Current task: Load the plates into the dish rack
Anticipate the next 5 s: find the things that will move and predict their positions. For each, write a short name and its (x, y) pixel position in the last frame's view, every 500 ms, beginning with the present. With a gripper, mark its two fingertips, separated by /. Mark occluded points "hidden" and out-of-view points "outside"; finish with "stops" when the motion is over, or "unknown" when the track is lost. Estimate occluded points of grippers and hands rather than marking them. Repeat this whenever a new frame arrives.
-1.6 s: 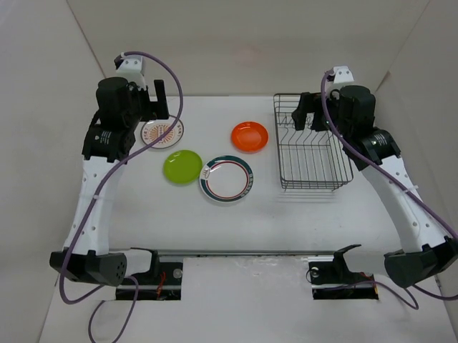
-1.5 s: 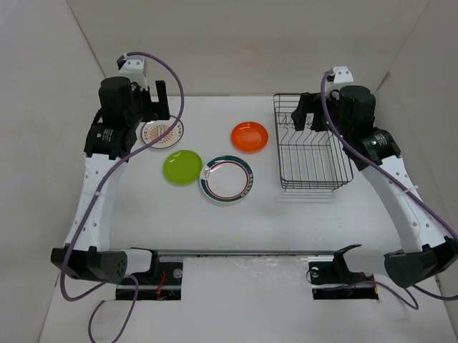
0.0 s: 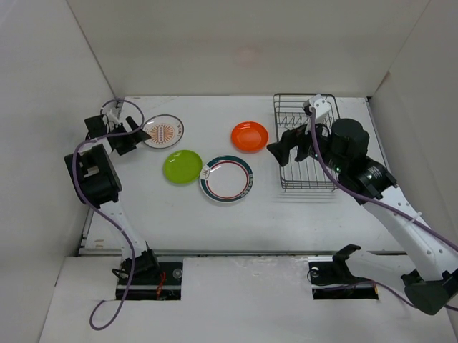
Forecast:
white plate with orange sunburst pattern: (162, 131) (165, 131) (168, 131) (172, 129) (179, 121) (186, 115) (195, 125) (208, 127) (249, 113) (294, 101) (303, 109)
robot's left gripper: (136, 146)/(150, 137) (140, 138)/(151, 129) (147, 134)/(152, 129) (154, 135)/(154, 134) (155, 114)/(156, 114) (166, 109)/(166, 109) (176, 119)/(176, 119) (176, 120)/(176, 120) (151, 119)/(163, 116) (124, 123)/(146, 117) (123, 128)/(145, 121)
robot's right gripper: (267, 145)/(289, 131) (274, 136)/(298, 128) (275, 134)/(299, 127) (273, 131)/(298, 126) (249, 138)/(268, 133) (227, 128)/(240, 122) (212, 126)/(222, 122) (215, 125)/(215, 125) (276, 101)/(276, 101) (311, 99)/(311, 99) (321, 102)/(321, 102)

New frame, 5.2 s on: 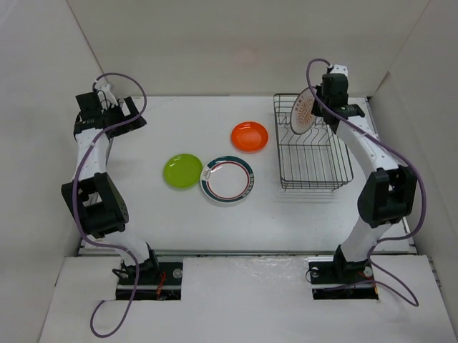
white plate with orange sunburst pattern: (304, 111) (299, 114) (294, 120) stops
green plate: (182, 170) (182, 170) (182, 170) (182, 170) (182, 170) (182, 170) (184, 170) (185, 170) (181, 154) (189, 145) (198, 147)
robot's left gripper: (123, 129)/(145, 122) (124, 130)/(145, 123) (125, 132)/(146, 124) (126, 133)/(147, 126) (138, 155)/(158, 149) (152, 172)/(169, 167) (164, 169)/(173, 167) (172, 170)/(172, 170) (158, 145)/(158, 145) (169, 136)/(170, 137) (181, 137)/(182, 137)
robot's right gripper: (319, 107)/(319, 107) (316, 109)/(316, 109) (307, 112)/(309, 112) (300, 110)/(319, 111) (307, 92)/(334, 95) (285, 111)/(308, 107) (286, 112)/(309, 107) (285, 113)/(309, 108) (268, 127)/(288, 120) (229, 141)/(244, 128) (215, 141)/(223, 132)

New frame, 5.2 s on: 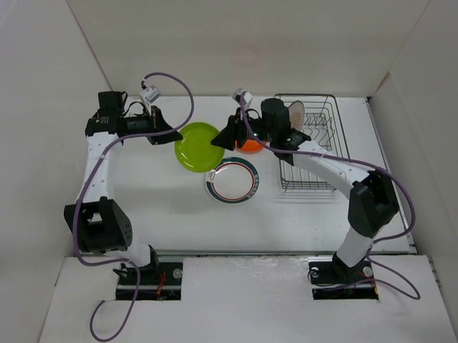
green plate: (200, 147) (250, 112) (303, 94) (337, 101) (339, 106) (337, 112) (335, 115) (332, 116) (327, 126) stops
robot's left gripper: (182, 135)/(182, 136) (173, 126)/(186, 136) (167, 126)/(184, 134) (166, 127)/(184, 136) (167, 129)/(184, 138) (169, 131)/(185, 140) (169, 132)/(185, 141) (170, 133)/(186, 142) (171, 134)/(186, 143) (195, 135)/(209, 143) (207, 122)/(220, 121)
robot's right gripper: (211, 141)/(215, 137) (228, 127)/(229, 127) (338, 86)/(339, 86) (350, 103)/(351, 103) (353, 108)/(354, 108) (351, 112)/(352, 112) (348, 117)/(349, 117) (343, 119)/(349, 120) (335, 120)/(356, 123) (347, 99)/(373, 107) (321, 102)/(349, 104)

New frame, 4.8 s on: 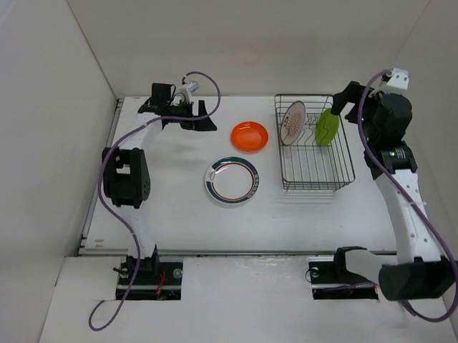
orange plate: (250, 136) (250, 136) (250, 136) (250, 136) (251, 137) (251, 139) (241, 134) (227, 126) (220, 122) (221, 122) (267, 100)
robot's left gripper: (203, 125)/(217, 128) (217, 131)/(230, 128) (230, 134)/(243, 130) (231, 133)/(239, 131) (234, 134)/(239, 133) (238, 136)/(238, 136) (213, 115)/(213, 114) (205, 112)/(205, 112) (202, 110)/(203, 110) (203, 113)/(204, 113) (198, 114)/(208, 117)
robot's right gripper: (337, 95)/(364, 101) (303, 119)/(329, 119) (298, 125)/(325, 123) (301, 126)/(328, 124) (298, 129)/(325, 126) (295, 132)/(322, 129) (275, 142)/(299, 137) (251, 113)/(270, 107) (228, 127)/(242, 122) (228, 120)/(230, 119) (256, 111)/(258, 110)

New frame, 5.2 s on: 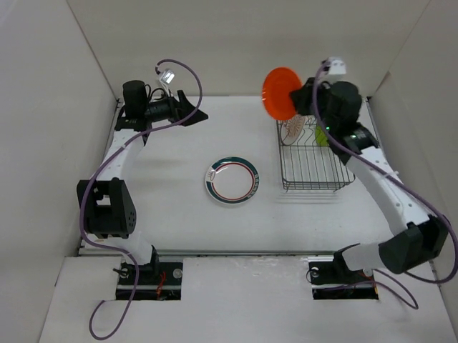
orange plate: (282, 94) (317, 97) (343, 99) (327, 107) (329, 108) (327, 113) (324, 119) (321, 126) stops
robot's left gripper: (196, 112)/(208, 115) (193, 112)/(206, 115) (190, 113)/(205, 117) (190, 114)/(205, 118) (190, 114)/(205, 118) (190, 114)/(205, 118) (190, 114)/(205, 119) (189, 115)/(204, 120) (190, 136)/(204, 140) (203, 163)/(215, 167) (210, 172)/(218, 174)
robot's right gripper: (292, 92)/(294, 92) (360, 89)/(363, 90) (353, 97)/(355, 98) (336, 105)/(338, 105) (339, 105)/(341, 105) (335, 111)/(338, 111) (332, 116)/(334, 116) (327, 115)/(338, 115) (333, 83)/(364, 84) (308, 114)/(333, 109) (314, 117)/(340, 110)

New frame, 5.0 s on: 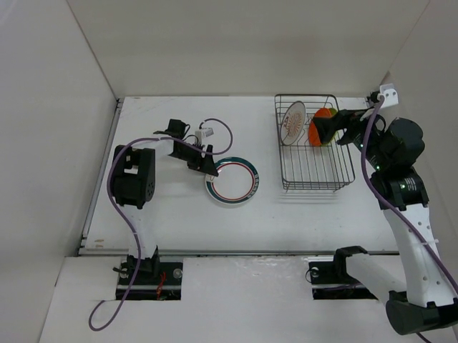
white plate with teal and red rim: (232, 180) (233, 185) (233, 178) (231, 154) (231, 143) (233, 143) (237, 140) (298, 96) (329, 92) (326, 98) (317, 104)
robot's left gripper: (211, 173)/(218, 175) (215, 177)/(215, 177) (211, 158)/(212, 158) (208, 125)/(209, 126) (210, 125)/(211, 125) (211, 124)/(212, 125) (209, 120)/(214, 126) (194, 112)/(211, 120) (185, 109)/(205, 116) stops
robot's right gripper: (314, 117)/(340, 110) (312, 120)/(338, 114) (283, 143)/(301, 135) (258, 151)/(271, 140) (247, 152)/(259, 142) (241, 146)/(244, 143) (245, 144)/(246, 143) (311, 99)/(314, 99) (347, 93)/(350, 94) (333, 103)/(336, 103) (325, 109)/(328, 109)

